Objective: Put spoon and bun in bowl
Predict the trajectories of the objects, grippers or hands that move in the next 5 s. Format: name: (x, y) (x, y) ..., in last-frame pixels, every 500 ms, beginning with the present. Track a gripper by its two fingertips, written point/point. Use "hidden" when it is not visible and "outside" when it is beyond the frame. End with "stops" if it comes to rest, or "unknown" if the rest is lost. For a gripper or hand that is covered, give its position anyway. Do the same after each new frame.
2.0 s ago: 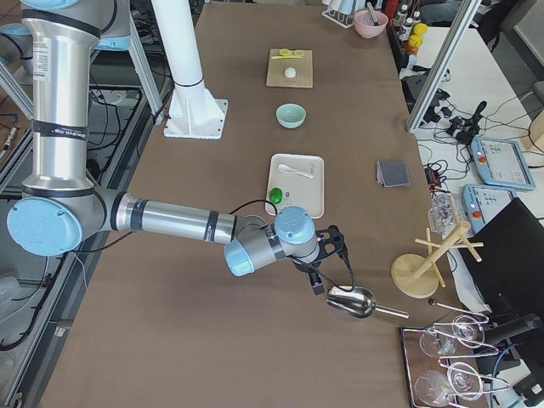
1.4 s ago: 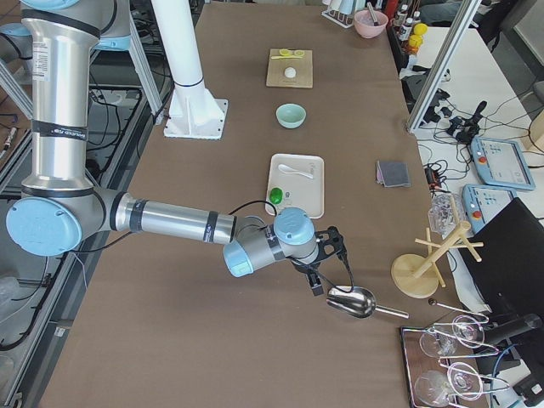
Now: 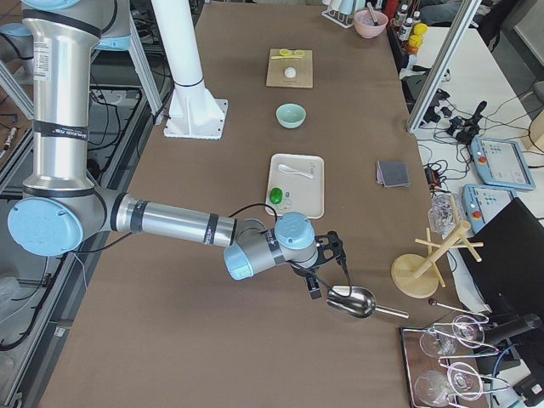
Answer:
white spoon: (294, 171) (294, 171) (294, 171) (294, 171) (294, 171) (294, 171) (294, 171) (296, 159) (300, 132) (304, 108) hidden
robot's left gripper: outside outside outside outside outside outside outside outside/(314, 1) (310, 21)/(311, 26) (303, 37)/(304, 43) (291, 49)/(291, 56)
robot's right gripper: (306, 263)/(315, 291) (310, 243)/(316, 269) (322, 195)/(324, 219) (323, 165)/(322, 185) (310, 165)/(308, 182) (302, 166)/(300, 182) (299, 170)/(297, 178) (301, 156)/(300, 159) (306, 122)/(305, 126) (308, 108)/(307, 111) (313, 99)/(308, 112)

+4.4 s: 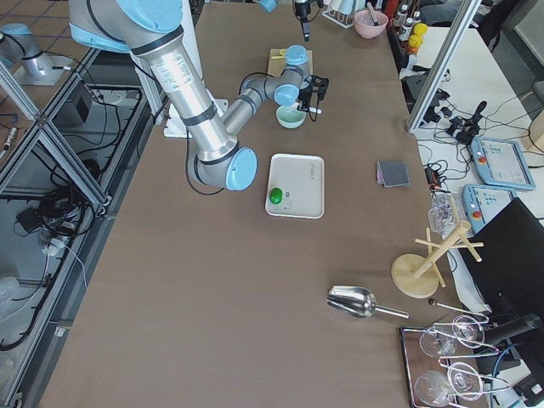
white spoon: (304, 108) hidden hidden hidden hidden hidden hidden hidden hidden (295, 119) (295, 119)
white bun: hidden hidden hidden (290, 73) (292, 74) (294, 76) (295, 92) (293, 103) (290, 110) (287, 116) (287, 116)
robot's left gripper: (304, 35)/(306, 41) (292, 47)/(292, 54) (288, 57)/(287, 64) (290, 66)/(289, 73) (292, 71)/(292, 73) (294, 73)/(294, 73) (297, 91)/(297, 92) (297, 87)/(297, 90) (312, 56)/(310, 62) (319, 14)/(312, 22) (309, 3)/(302, 12)
robot's right gripper: (308, 108)/(306, 111) (312, 100)/(308, 112) (314, 102)/(309, 120) (315, 114)/(310, 132) (318, 121)/(313, 140) (321, 123)/(316, 142) (321, 129)/(317, 149) (323, 130)/(318, 150) (326, 164)/(325, 187) (317, 211)/(322, 237) (313, 227)/(320, 254)

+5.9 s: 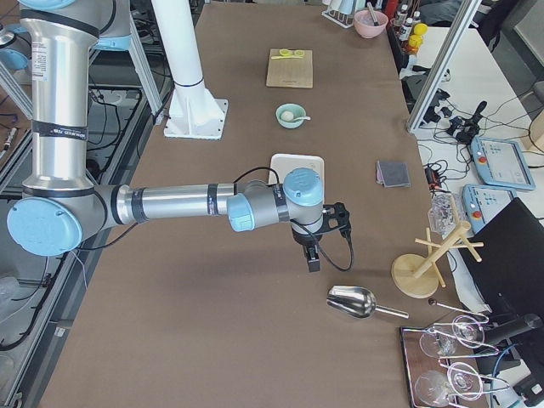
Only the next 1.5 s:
robot's right gripper: (306, 239)/(313, 266) (308, 238)/(315, 265) (299, 244)/(306, 272) (295, 245)/(301, 273)

